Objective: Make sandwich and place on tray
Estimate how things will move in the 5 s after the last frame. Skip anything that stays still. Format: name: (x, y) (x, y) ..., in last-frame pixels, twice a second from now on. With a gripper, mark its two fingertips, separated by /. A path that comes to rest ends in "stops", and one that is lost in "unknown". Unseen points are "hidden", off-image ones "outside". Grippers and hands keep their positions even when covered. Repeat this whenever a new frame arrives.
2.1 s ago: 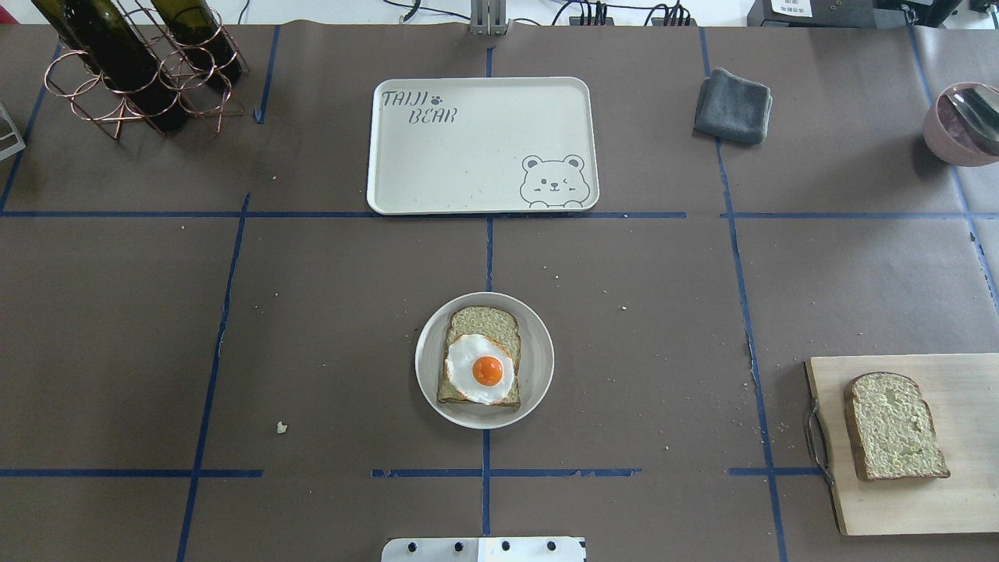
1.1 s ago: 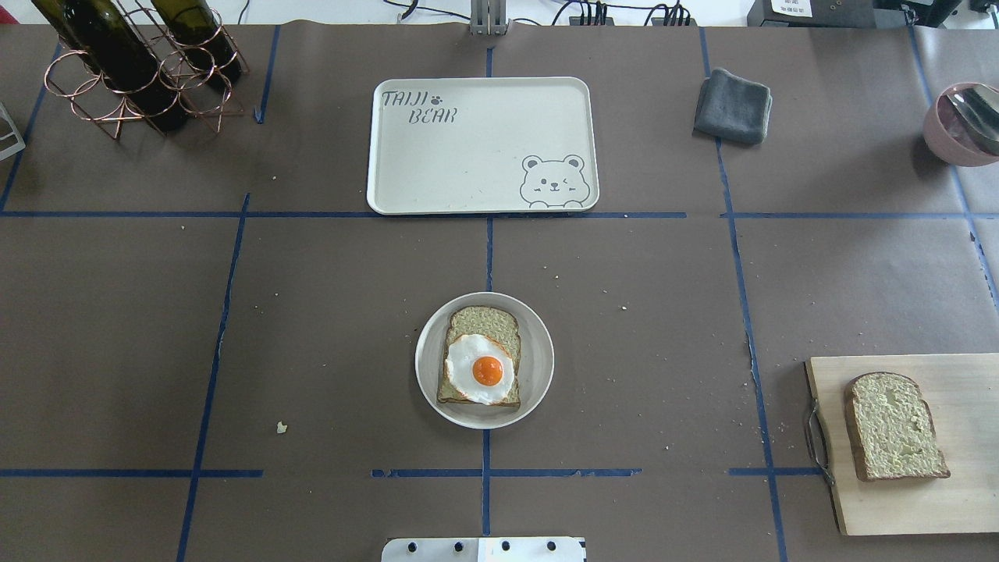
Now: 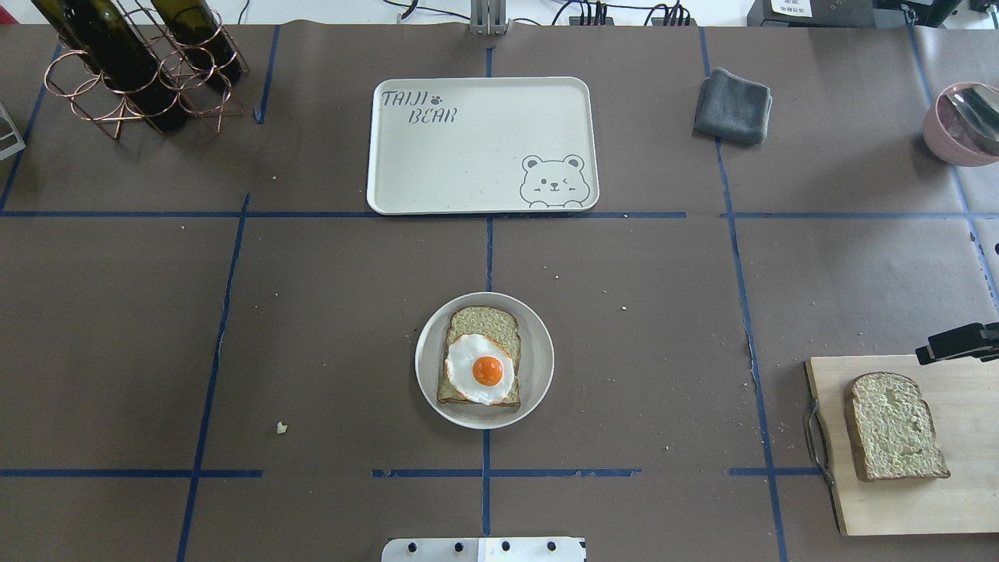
plain bread slice: (894, 426) (894, 426) (894, 426) (894, 426) (893, 426) (879, 426) (867, 434) (796, 408) (638, 345) (553, 346) (485, 348)
robot's right gripper: (920, 355)/(976, 352) (907, 392)/(961, 387) (899, 407)/(946, 406) (906, 416)/(935, 417) (916, 420)/(922, 420) (906, 419)/(912, 419) (894, 430)/(897, 429) (796, 383)/(799, 383) (630, 320)/(634, 321) (537, 325)/(542, 326) (519, 342)/(523, 343)

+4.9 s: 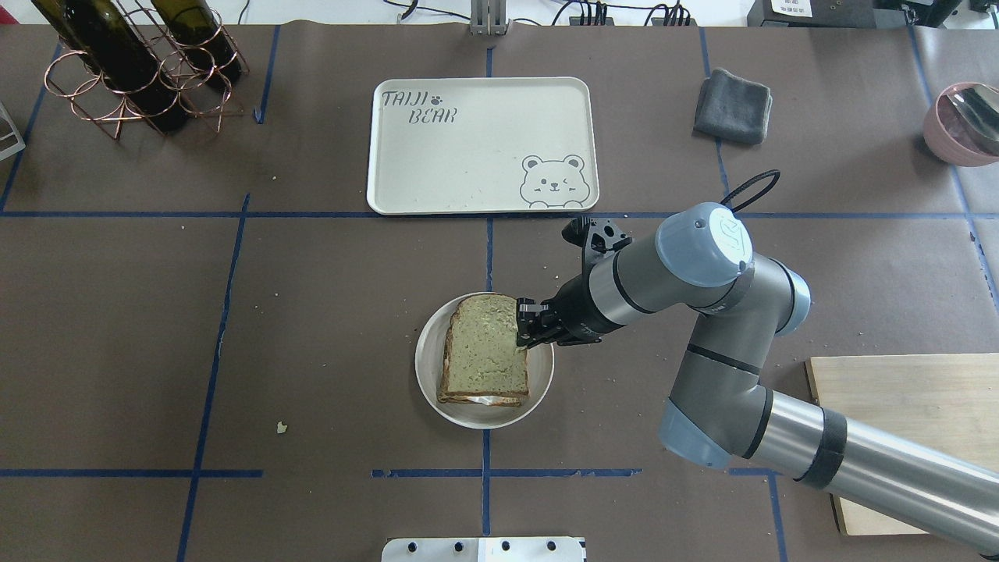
robot's left gripper: outside outside outside outside (94, 224)/(138, 224) (275, 314)/(308, 308) (377, 372)/(409, 367) (397, 370)/(425, 366) (411, 371)/(429, 368) (422, 370)/(435, 368) (430, 368)/(434, 368)
robot's right gripper: (520, 339)/(525, 341) (516, 346)/(520, 347) (513, 349)/(522, 352) (497, 339)/(540, 350) (516, 296)/(568, 313) (559, 272)/(609, 291) (573, 270)/(622, 289) stops

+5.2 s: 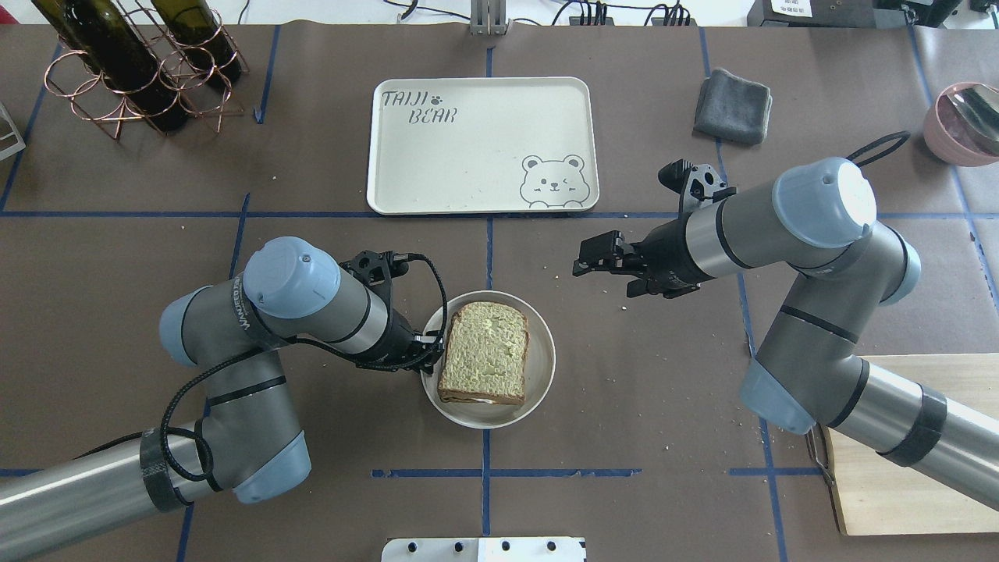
plain bread slice: (485, 351) (493, 236) (501, 126) stops
round white plate: (487, 359) (495, 248) (502, 142) stops
bread slice with egg topping: (484, 356) (492, 250) (499, 148) stops
fried egg: (482, 367) (494, 255) (506, 148) stops
robot's left gripper: (436, 364)/(439, 363) (443, 281)/(446, 278) (464, 184)/(466, 181) (465, 173)/(467, 170) (465, 180)/(469, 175) (444, 190)/(453, 179) (294, 230)/(306, 225) (7, 203)/(21, 208) outside outside outside
robot's right gripper: (582, 267)/(631, 286) (659, 229)/(706, 254) (692, 214)/(738, 240) (693, 216)/(740, 241) (690, 215)/(737, 239) (708, 204)/(754, 230) (843, 165)/(897, 176) outside outside (963, 183)/outside outside

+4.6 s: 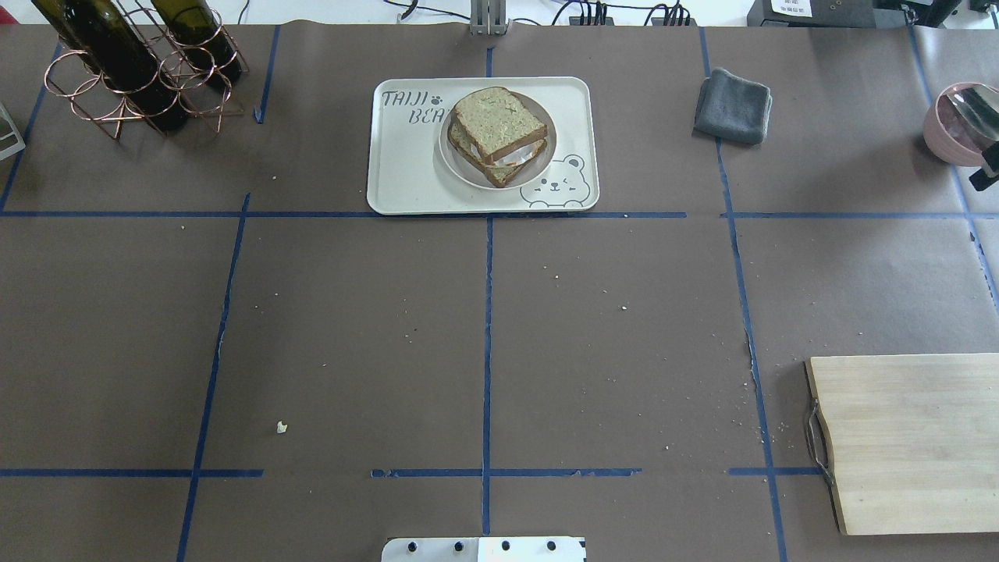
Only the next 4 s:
robot's right gripper: (975, 187)/outside outside outside outside outside outside outside stops

